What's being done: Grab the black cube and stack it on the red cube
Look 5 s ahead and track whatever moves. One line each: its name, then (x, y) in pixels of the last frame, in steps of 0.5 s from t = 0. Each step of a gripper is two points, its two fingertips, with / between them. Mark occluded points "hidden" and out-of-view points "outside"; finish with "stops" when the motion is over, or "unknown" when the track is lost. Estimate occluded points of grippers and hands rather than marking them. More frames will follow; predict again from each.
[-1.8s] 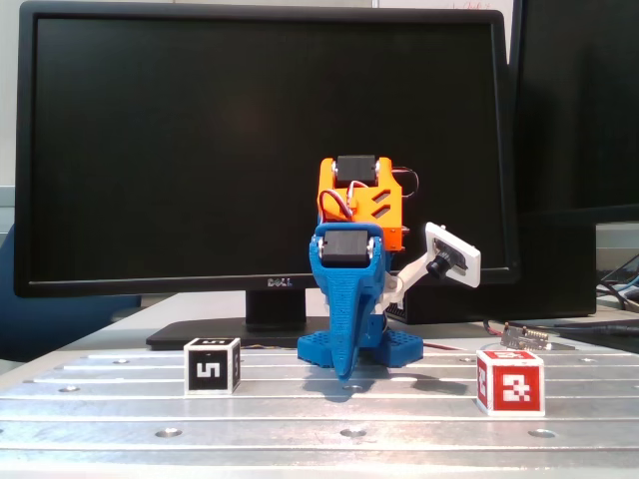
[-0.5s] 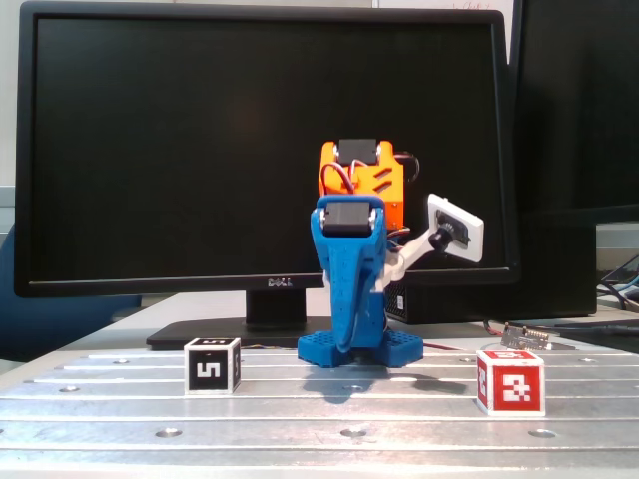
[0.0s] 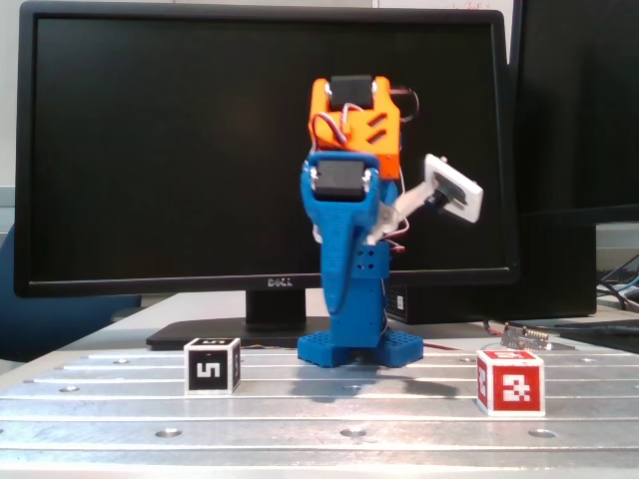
blue robot gripper: (333, 312)/(334, 310) (249, 298)/(251, 296) (194, 294)/(197, 292) (196, 308)/(200, 305) (203, 332)/(218, 319) (202, 345)/(218, 333) (201, 358)/(219, 347) (200, 371)/(220, 361) (204, 383)/(224, 371) stops

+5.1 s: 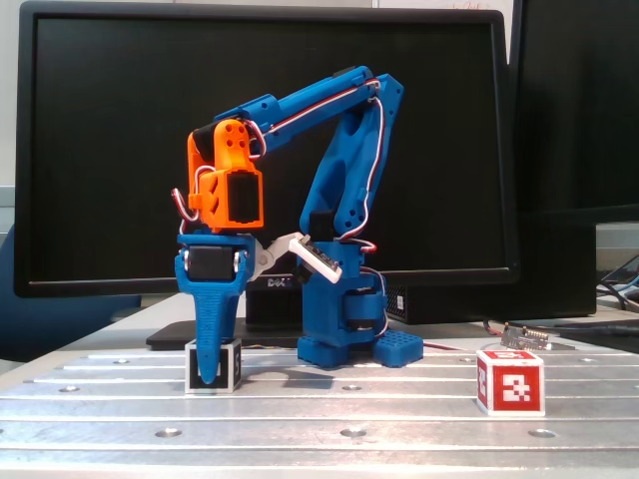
black cube with white markers: (213, 365) (216, 363) (240, 314) (340, 279) (449, 283) (486, 297) (506, 311) (509, 315) (512, 319) (514, 323) (516, 325)
blue robot gripper: (208, 382)/(223, 372) (213, 380)/(226, 370) (238, 330)/(247, 324) (341, 294)/(340, 290) (457, 299)/(442, 294) (497, 315)/(477, 307) (517, 330)/(496, 321) (520, 335)/(499, 326) (522, 339)/(501, 330) (525, 343)/(503, 333) (526, 344)/(504, 334)

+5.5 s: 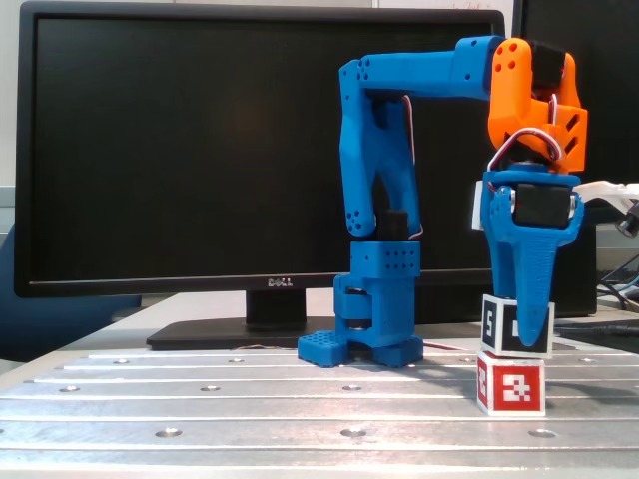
blue robot gripper: (528, 345)/(505, 335) (526, 349)/(504, 338) (525, 349)/(503, 338) (524, 350)/(502, 339) (519, 350)/(499, 339) (505, 355)/(486, 341) (494, 353)/(479, 338) (497, 324)/(482, 311) (503, 288)/(487, 279) (472, 267)/(461, 260) (405, 262)/(400, 256)

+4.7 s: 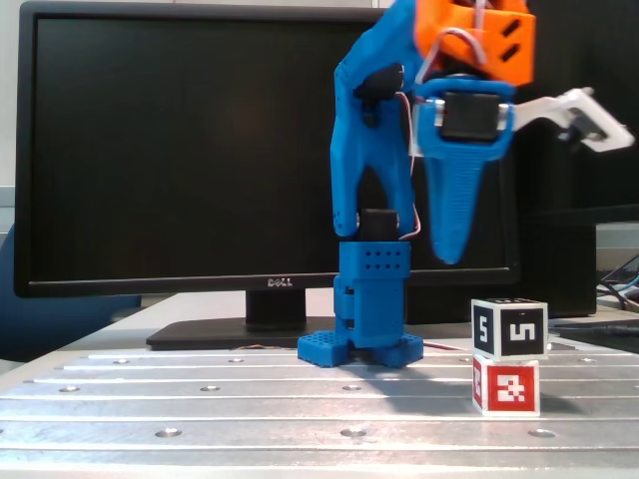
blue robot gripper: (450, 263)/(442, 256) (374, 261)/(372, 255) (364, 284)/(363, 278) (353, 297)/(354, 293) (348, 307)/(348, 304) (337, 321)/(338, 318) (325, 329)/(327, 326) (327, 365)/(329, 361) (340, 378)/(341, 374) stops

